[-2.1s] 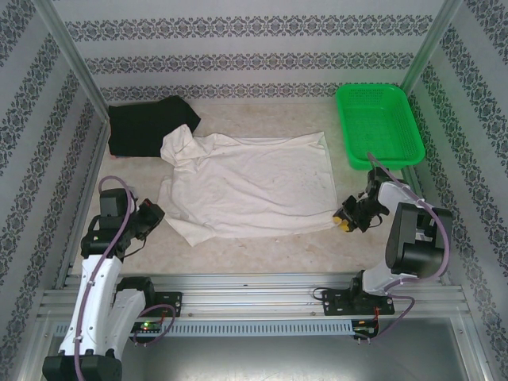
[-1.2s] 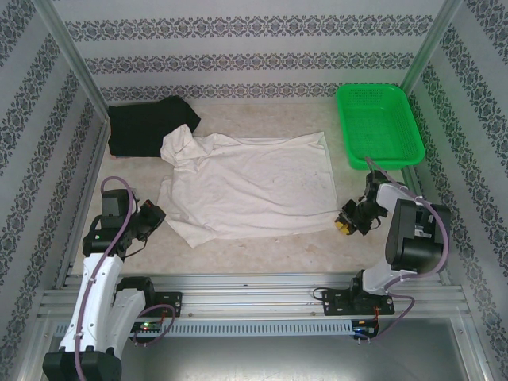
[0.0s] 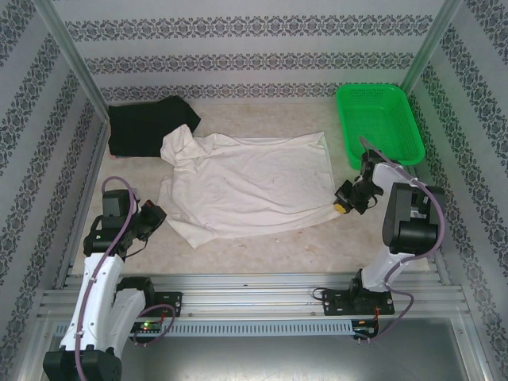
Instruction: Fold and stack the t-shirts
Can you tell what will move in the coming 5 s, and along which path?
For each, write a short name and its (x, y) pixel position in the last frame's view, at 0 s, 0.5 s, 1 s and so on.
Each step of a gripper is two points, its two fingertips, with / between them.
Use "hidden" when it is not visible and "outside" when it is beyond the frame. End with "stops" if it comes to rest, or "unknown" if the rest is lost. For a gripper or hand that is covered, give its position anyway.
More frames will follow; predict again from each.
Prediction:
robot's left gripper: (164, 213)/(164, 213) (164, 213)/(164, 213) (164, 214)/(164, 213) (163, 214)/(164, 214) (164, 215)/(164, 214) (163, 215)/(163, 215) (163, 215)/(163, 215) (164, 216)/(164, 216) (164, 216)/(164, 216) (164, 217)/(164, 217) (159, 203)/(159, 203)
robot's right gripper: (336, 208)/(337, 209) (331, 205)/(334, 207) (331, 201)/(339, 207) (341, 196)/(349, 203) (337, 224)/(340, 228) (336, 220)/(339, 223) (335, 212)/(338, 217) (332, 208)/(337, 215) (330, 206)/(335, 213) (327, 198)/(328, 199) (336, 187)/(336, 188)

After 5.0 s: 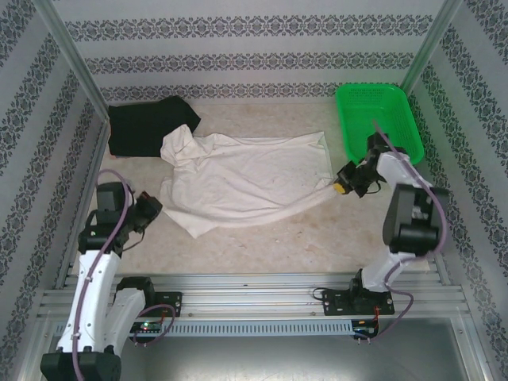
white t-shirt: (243, 179) (238, 132) (238, 127) (222, 94) (206, 62) (178, 125) (183, 125) (276, 144) (266, 233) (260, 242) (252, 223)
robot's left gripper: (159, 204)/(159, 204) (121, 91)/(121, 91) (86, 7)/(86, 7) (141, 6)/(141, 6) outside (136, 108)/(136, 108) (176, 133)/(176, 133) (277, 55)/(277, 55) (176, 134)/(176, 134) (181, 128)/(181, 128) (159, 119)/(159, 119)
robot's right gripper: (335, 188)/(336, 189) (374, 111)/(375, 112) (410, 30)/(410, 30) (380, 21)/(380, 22) (383, 13)/(383, 13) (335, 130)/(336, 131) (267, 159)/(275, 169) (337, 120)/(347, 134) (320, 169)/(332, 184) (279, 214)/(296, 221) (277, 225)/(290, 228)

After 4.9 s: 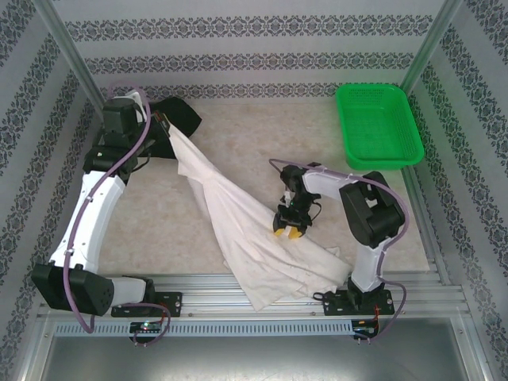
white t-shirt: (256, 234) (238, 179) (238, 179) (238, 179) (238, 179) (237, 179) (238, 161) (243, 117) (240, 64) (229, 105) (246, 173)
robot's left gripper: (164, 119)/(164, 119) (139, 130)/(139, 129) (152, 168)/(152, 168) (156, 175)/(156, 175) (155, 178)/(156, 178) (155, 181)/(155, 181) (125, 56)/(125, 56) outside outside (123, 15)/(123, 15) (152, 213)/(152, 213)
robot's right gripper: (279, 235)/(290, 237) (253, 163)/(267, 164) (273, 182)/(289, 191) (266, 211)/(278, 223) (267, 214)/(276, 222) (268, 207)/(269, 208) (331, 89)/(331, 90) (353, 23)/(353, 23) (377, 13)/(377, 14) (373, 80)/(373, 81) (344, 197)/(344, 198)

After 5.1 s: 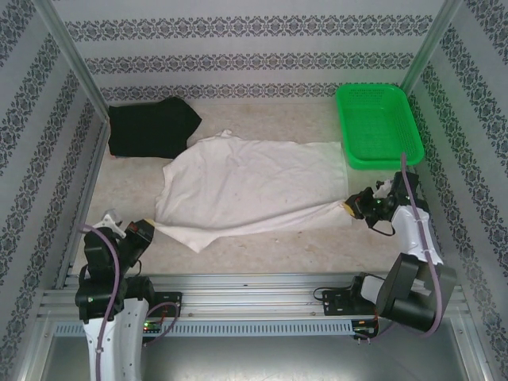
white t-shirt: (251, 187) (252, 193) (256, 188) (257, 185) (257, 184) (257, 183) (248, 189) (240, 194) stops
robot's left gripper: (150, 222)/(151, 221) (150, 226)/(150, 226) (161, 185)/(161, 185) (172, 172)/(172, 172) (176, 167)/(186, 162) (162, 215)/(180, 198) (166, 229)/(171, 224) (144, 247)/(153, 234) (171, 209)/(183, 194) (181, 206)/(192, 192) (179, 204)/(190, 190)
robot's right gripper: (344, 204)/(345, 204) (347, 211)/(347, 212) (348, 203)/(348, 204) (348, 200)/(348, 201) (345, 195)/(353, 203) (325, 186)/(340, 199) (299, 188)/(314, 200) (298, 190)/(315, 202) (312, 193)/(333, 208) (308, 184)/(325, 201) (323, 175)/(341, 194)

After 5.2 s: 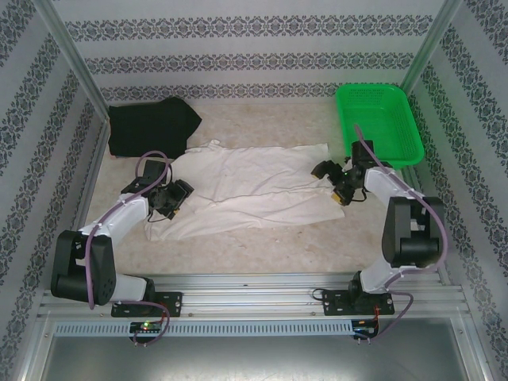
robot's left gripper: (179, 207)/(190, 193) (177, 208)/(188, 193) (175, 209)/(187, 195) (184, 211)/(195, 197) (193, 213)/(201, 202) (198, 206)/(200, 204) (207, 180)/(207, 180) (209, 183)/(218, 173) (178, 207)/(189, 193) (157, 233)/(167, 219) (145, 244)/(154, 229)
robot's right gripper: (315, 176)/(332, 195) (312, 166)/(328, 186) (318, 169)/(335, 187) (319, 166)/(339, 183) (309, 165)/(329, 180) (309, 168)/(329, 182) (307, 171)/(327, 185) (306, 179)/(325, 193) (307, 195)/(329, 209) (311, 208)/(333, 217) (309, 216)/(334, 226)

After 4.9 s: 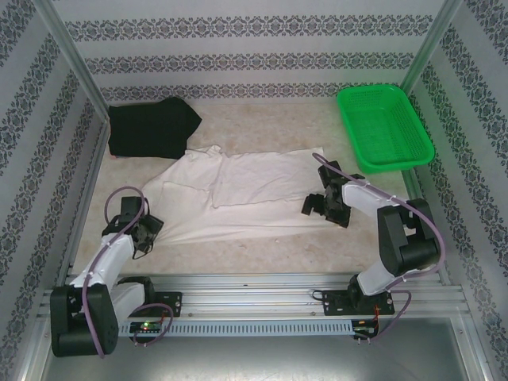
white t-shirt: (238, 197) (239, 203) (239, 205) (238, 208) (237, 212) (235, 217) stops
robot's left gripper: (147, 240)/(156, 226) (140, 247)/(149, 229) (122, 158)/(142, 134) (160, 156)/(178, 144) (180, 201)/(191, 192) (175, 220)/(185, 210) (167, 164)/(185, 151) (186, 153)/(198, 150) (192, 161)/(204, 161) (199, 165)/(199, 165) (190, 157)/(190, 157)
robot's right gripper: (309, 213)/(335, 223) (311, 218)/(336, 231) (331, 156)/(356, 169) (302, 164)/(325, 174) (294, 182)/(311, 192) (293, 196)/(312, 206) (298, 177)/(320, 188) (296, 163)/(319, 173) (302, 161)/(324, 171) (308, 170)/(329, 178) (308, 169)/(329, 177)

